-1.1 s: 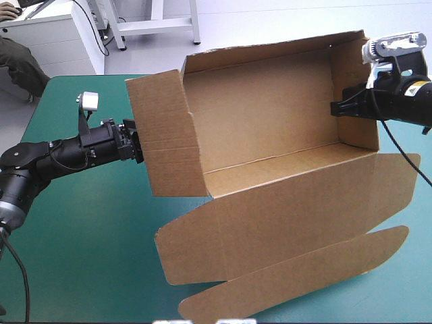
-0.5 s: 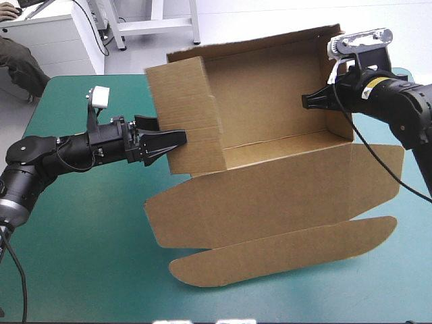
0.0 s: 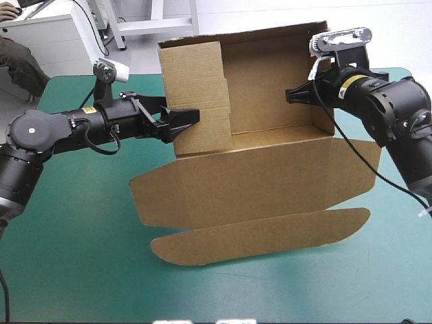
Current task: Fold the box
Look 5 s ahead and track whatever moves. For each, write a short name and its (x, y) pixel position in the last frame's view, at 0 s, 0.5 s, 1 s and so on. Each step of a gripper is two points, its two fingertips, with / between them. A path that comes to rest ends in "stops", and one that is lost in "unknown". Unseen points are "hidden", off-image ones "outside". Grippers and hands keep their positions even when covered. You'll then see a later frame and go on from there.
brown cardboard box: (251, 146) (255, 146) (252, 146) (250, 145) (245, 177) (234, 201) (239, 214) (239, 218) stops
left gripper: (200, 115)/(194, 107) (207, 116)/(201, 108) (197, 108)/(191, 103) (187, 100)/(181, 98) (182, 117)/(177, 115) (181, 135)/(175, 134) (188, 148)/(183, 146) (200, 154)/(179, 150) (205, 151)/(175, 144) (186, 123)/(177, 108) (130, 213)/(117, 193)
right gripper: (313, 89)/(319, 88) (313, 89)/(319, 88) (312, 89)/(318, 88) (311, 90)/(317, 88) (305, 113)/(311, 111) (289, 137)/(295, 136) (289, 149)/(295, 148) (282, 160)/(299, 156) (276, 165)/(305, 158) (280, 151)/(315, 145) (276, 148)/(313, 142)

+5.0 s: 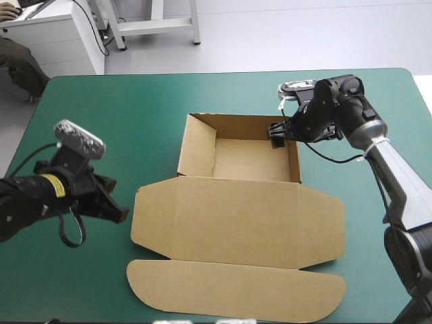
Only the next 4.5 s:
brown cardboard box: (238, 221) (238, 221) (271, 203) (308, 186) (355, 178) (370, 181) (371, 180) stops
left gripper: (130, 213)/(117, 193) (116, 270)/(106, 254) (115, 271)/(105, 256) (114, 271)/(104, 256) (116, 269)/(106, 252) (117, 268)/(107, 252) (121, 267)/(111, 246) (126, 265)/(115, 241) (125, 280)/(115, 252) (120, 296)/(113, 266)
right gripper: (276, 148)/(313, 142) (279, 158)/(301, 154) (310, 138)/(325, 135) (350, 119)/(356, 119) (418, 122)/(424, 124) outside outside (351, 143)/(358, 125) (338, 200)/(349, 176) (327, 271)/(339, 239)

